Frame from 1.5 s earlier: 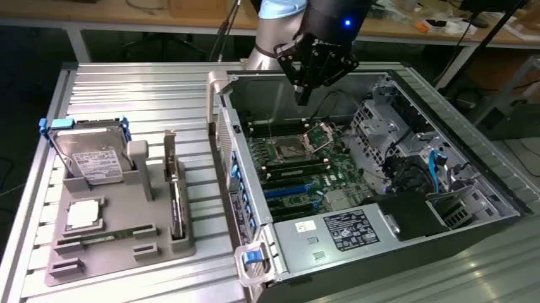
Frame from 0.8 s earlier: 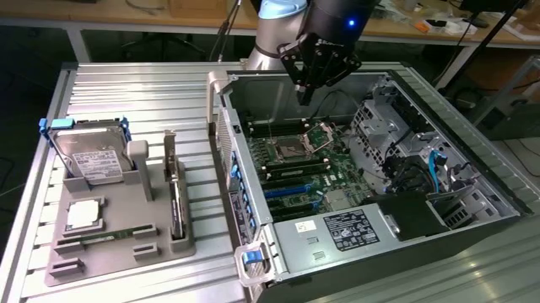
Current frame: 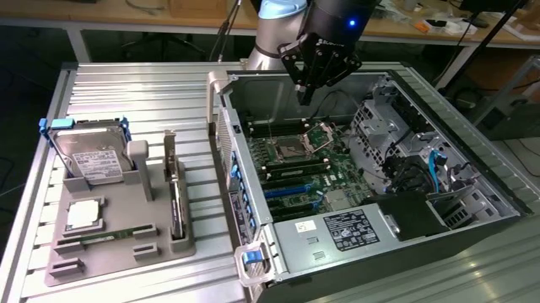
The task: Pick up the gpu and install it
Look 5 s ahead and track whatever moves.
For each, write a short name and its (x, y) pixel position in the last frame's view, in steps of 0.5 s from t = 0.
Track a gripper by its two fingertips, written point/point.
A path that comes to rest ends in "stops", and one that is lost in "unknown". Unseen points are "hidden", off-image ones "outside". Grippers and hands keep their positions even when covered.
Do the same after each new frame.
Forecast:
gripper: (303, 100)/(303, 100) (302, 100)/(302, 100) (300, 101)/(300, 101) (299, 101)/(298, 101) (297, 101)/(296, 101) (295, 101)/(294, 101) (292, 101)/(292, 101) (290, 101)/(289, 101) (287, 101)/(287, 101) (285, 101)/(284, 101) (280, 102)/(280, 102)

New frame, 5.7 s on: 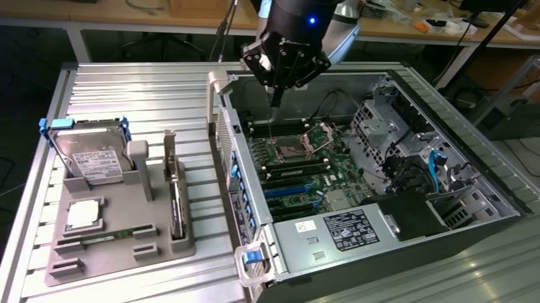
gripper: (272, 102)/(272, 102) (269, 102)/(268, 102) (265, 102)/(265, 102) (262, 103)/(261, 103) (258, 103)/(258, 103) (254, 103)/(253, 103) (250, 103)/(249, 103) (246, 104)/(245, 104) (241, 104)/(241, 104) (237, 104)/(236, 104) (232, 104)/(232, 104)

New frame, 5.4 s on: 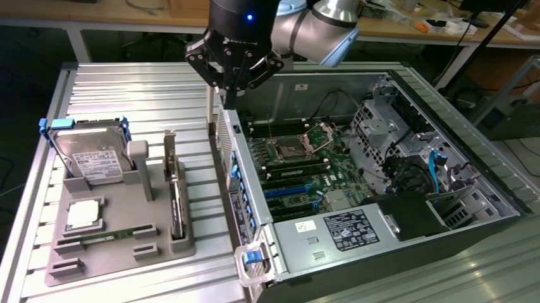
gripper: (229, 105)/(228, 105) (224, 105)/(224, 105) (219, 105)/(219, 105) (214, 105)/(214, 105) (213, 105)/(212, 105) (211, 106)/(210, 106) (206, 106)/(206, 106) (201, 106)/(200, 106) (198, 106)/(197, 106) (196, 106)/(195, 106) (192, 107)/(192, 107)

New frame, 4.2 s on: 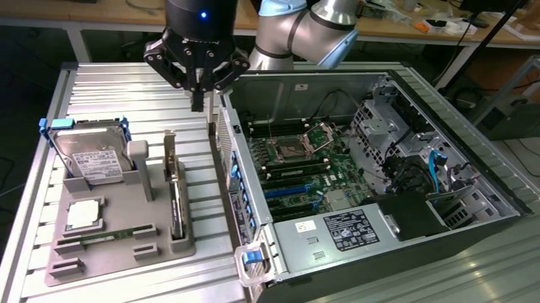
gripper: (197, 106)/(197, 106) (194, 107)/(194, 107) (191, 107)/(190, 107) (187, 107)/(186, 107) (183, 107)/(183, 107) (180, 107)/(179, 107) (175, 108)/(175, 108) (174, 108)/(173, 108) (173, 108)/(173, 108) (178, 108)/(168, 108) (186, 108)/(159, 107)

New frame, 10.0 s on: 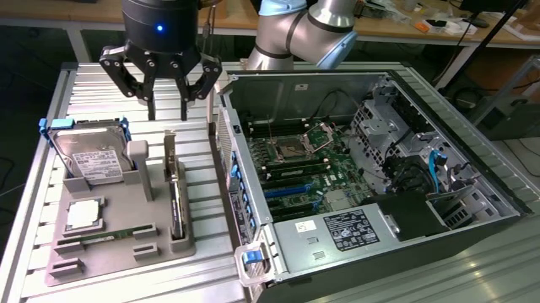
gripper: (182, 115)/(154, 115) (182, 116)/(154, 115) (182, 117)/(154, 116) (181, 117)/(153, 117) (181, 118)/(153, 118) (182, 120)/(154, 120) (182, 122)/(154, 122) (182, 124)/(154, 124) (182, 126)/(154, 126) stops

